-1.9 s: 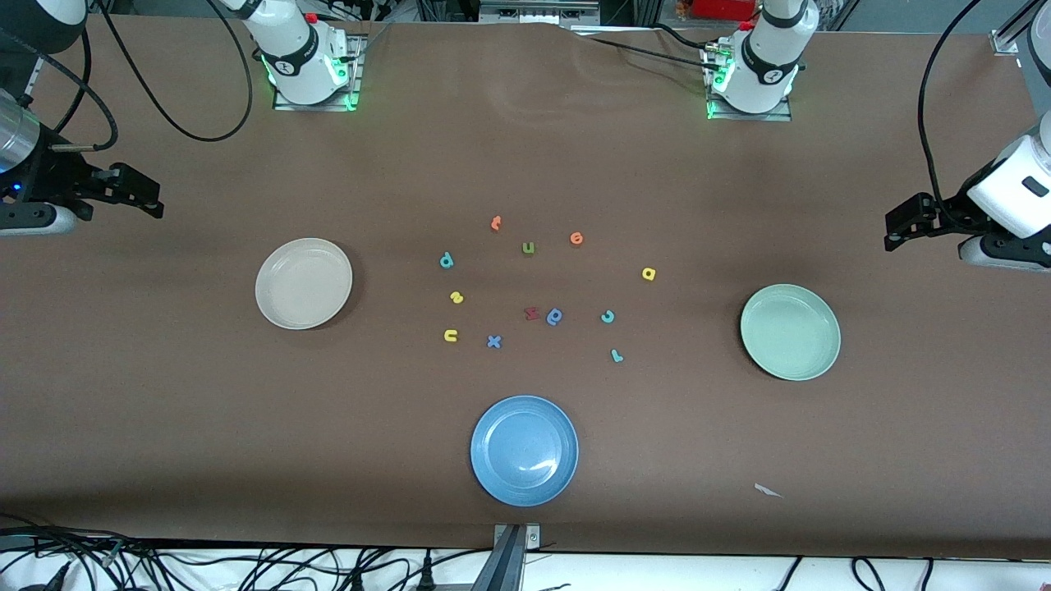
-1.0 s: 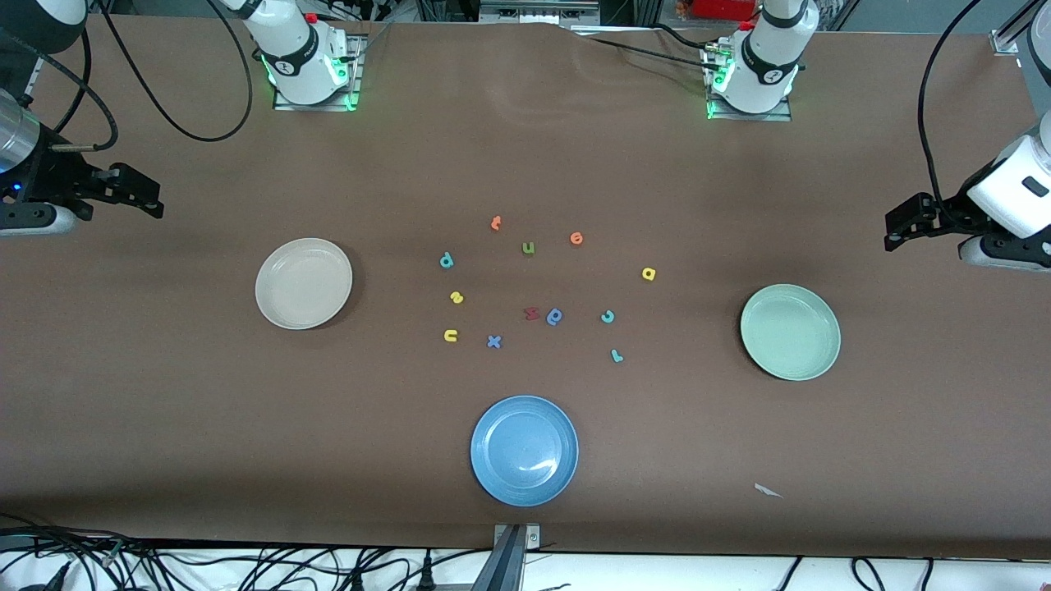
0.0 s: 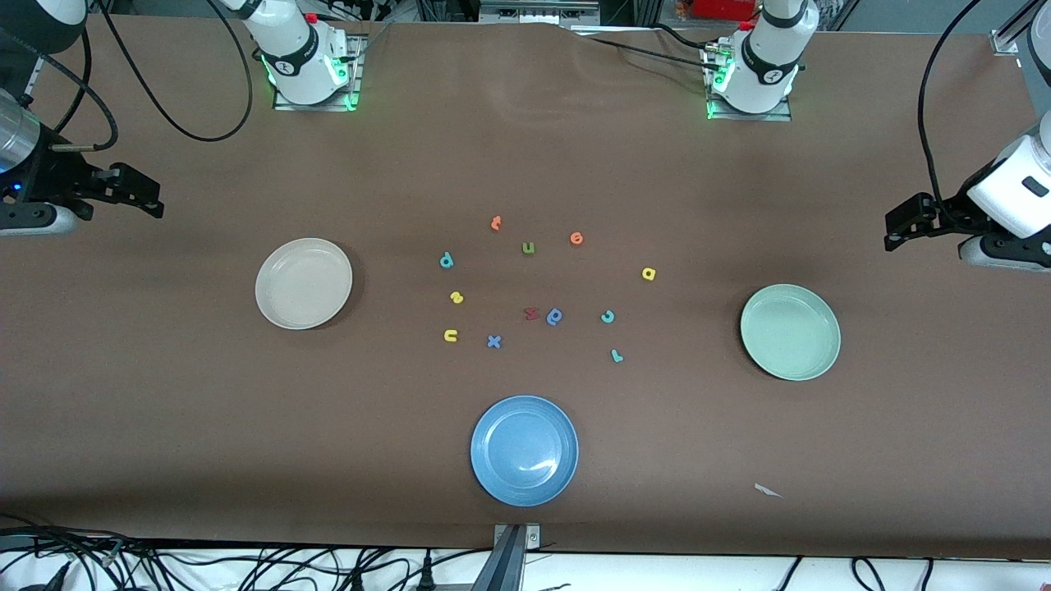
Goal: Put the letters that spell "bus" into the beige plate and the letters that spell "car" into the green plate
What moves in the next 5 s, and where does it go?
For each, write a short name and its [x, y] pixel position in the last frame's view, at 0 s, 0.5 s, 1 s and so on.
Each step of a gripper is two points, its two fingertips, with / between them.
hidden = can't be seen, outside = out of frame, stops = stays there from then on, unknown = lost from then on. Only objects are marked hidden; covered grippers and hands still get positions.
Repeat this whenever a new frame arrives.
robot's left gripper: [889, 245]/[957, 253] [888, 245]/[956, 253] [888, 245]/[956, 253] [844, 256]/[906, 266] [762, 287]/[815, 301] [682, 287]/[728, 297] [644, 278]/[688, 284] [637, 277]/[677, 281] [632, 273]/[666, 276] [630, 271]/[658, 274] [636, 274]/[651, 275]
robot's right gripper: [94, 214]/[158, 212] [96, 213]/[161, 211] [126, 223]/[187, 219] [207, 265]/[264, 261] [342, 304]/[377, 309] [414, 328]/[439, 336] [432, 342]/[456, 348] [438, 340]/[461, 345] [440, 338]/[451, 341] [366, 334]/[379, 336] [301, 305]/[314, 306]

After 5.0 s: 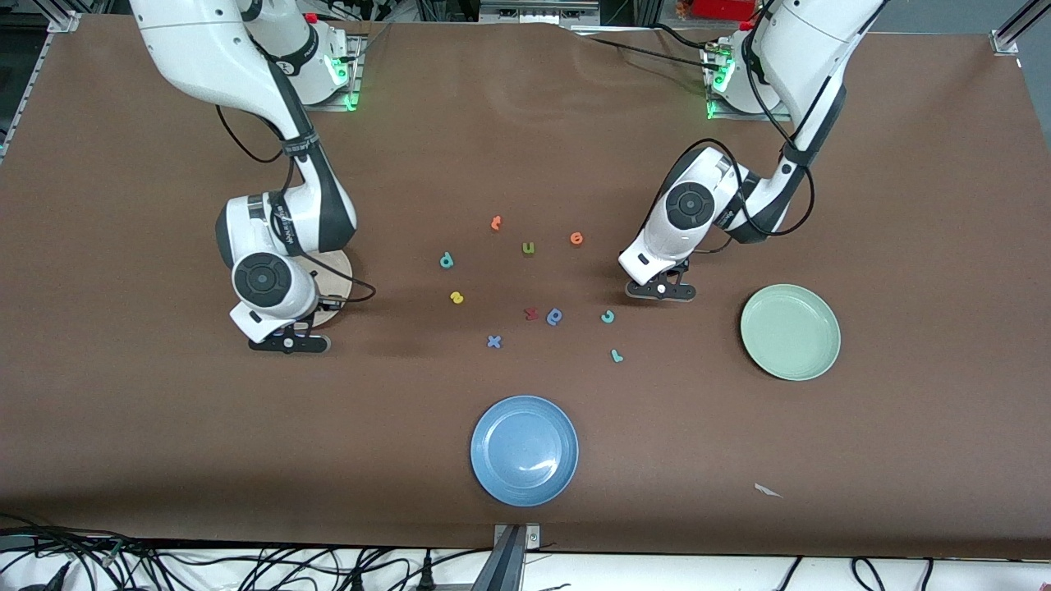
yellow letter s: [457, 297] [457, 297] hidden hidden hidden hidden hidden hidden hidden hidden [305, 256]
robot's left gripper: [636, 274]/[651, 275] [649, 279]/[661, 280] [737, 306]/[751, 310] [775, 316]/[795, 325] [713, 337]/[756, 343] [628, 343]/[670, 333] [607, 362]/[643, 344] [600, 363]/[630, 348] [607, 362]/[626, 352] [610, 359]/[619, 354] [611, 360]/[618, 357]
robot's right gripper: [301, 305]/[315, 306] [283, 298]/[315, 299] [339, 286]/[375, 293] [418, 292]/[444, 304] [441, 297]/[463, 308] [450, 298]/[463, 305] [427, 300]/[439, 304] [308, 284]/[321, 286] [296, 257]/[309, 258] [288, 263]/[321, 265] [364, 264]/[392, 267]

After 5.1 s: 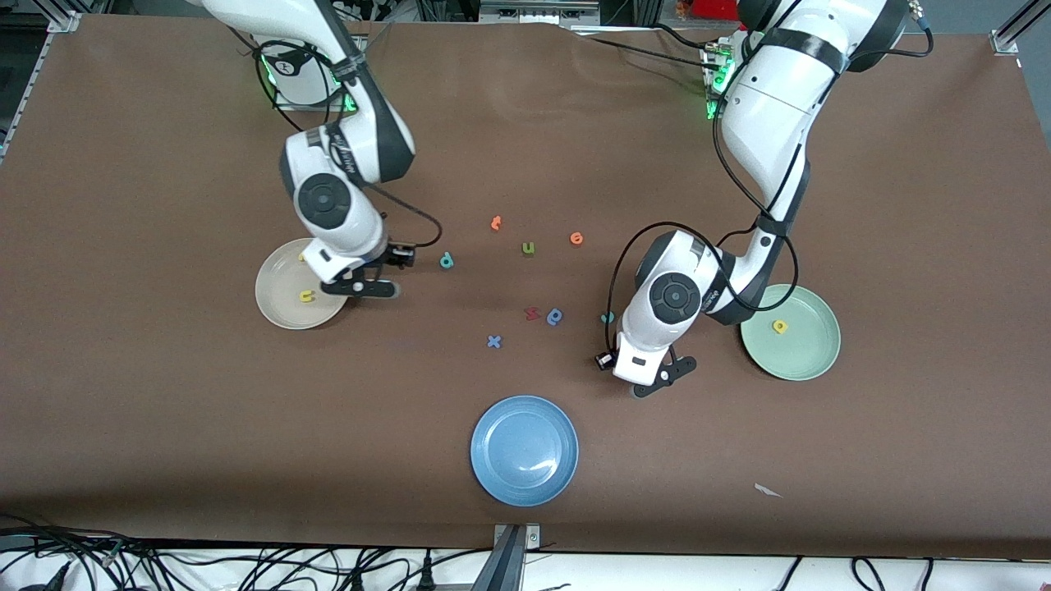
teal letter b: [445, 259] hidden hidden hidden hidden hidden hidden [281, 281] stops
robot's left gripper: [612, 362]/[620, 358] [675, 364]/[684, 362] [754, 354]/[763, 354] [770, 330]/[779, 331] [740, 328]/[780, 327] [628, 306]/[670, 297] [584, 321]/[624, 310] [591, 322]/[626, 313] [590, 318]/[620, 310] [596, 318]/[615, 313] [601, 318]/[612, 314]
robot's right gripper: [373, 264]/[401, 266] [435, 263]/[461, 260] [434, 262]/[460, 259] [439, 264]/[452, 263] [397, 277]/[411, 277] [300, 271]/[314, 272] [268, 278]/[282, 280] [255, 276]/[296, 279] [227, 276]/[279, 277] [110, 265]/[164, 270] [111, 205]/[174, 208]

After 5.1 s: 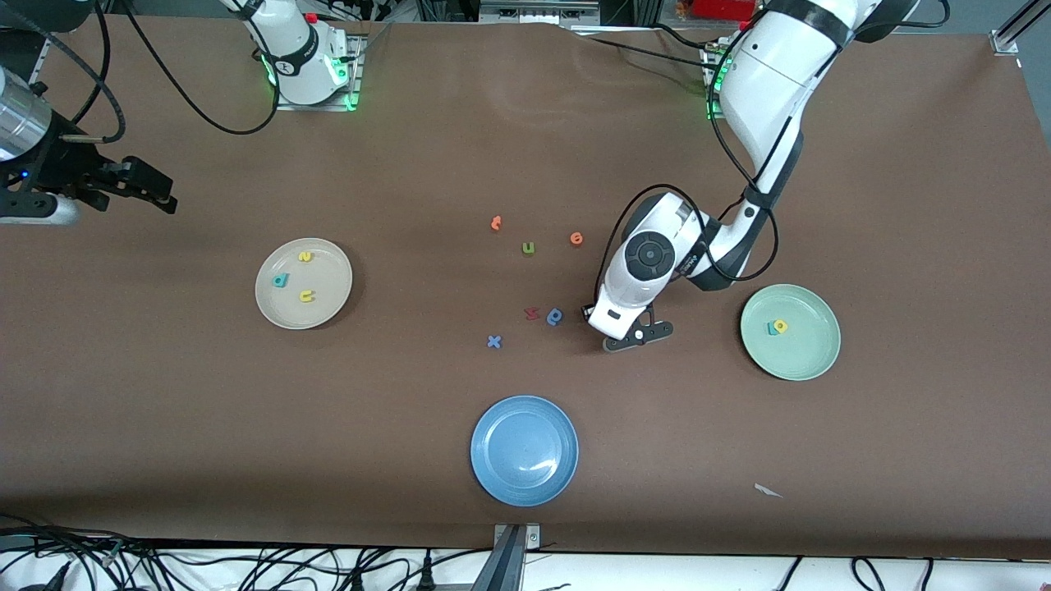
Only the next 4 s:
robot's left gripper: [601, 318]/[612, 315] [655, 334]/[668, 331] [767, 340]/[781, 341] [790, 339]/[815, 342] [807, 327]/[858, 334] [859, 289]/[918, 291] [903, 220]/[973, 226] [898, 206]/[970, 214] [894, 207]/[964, 215]

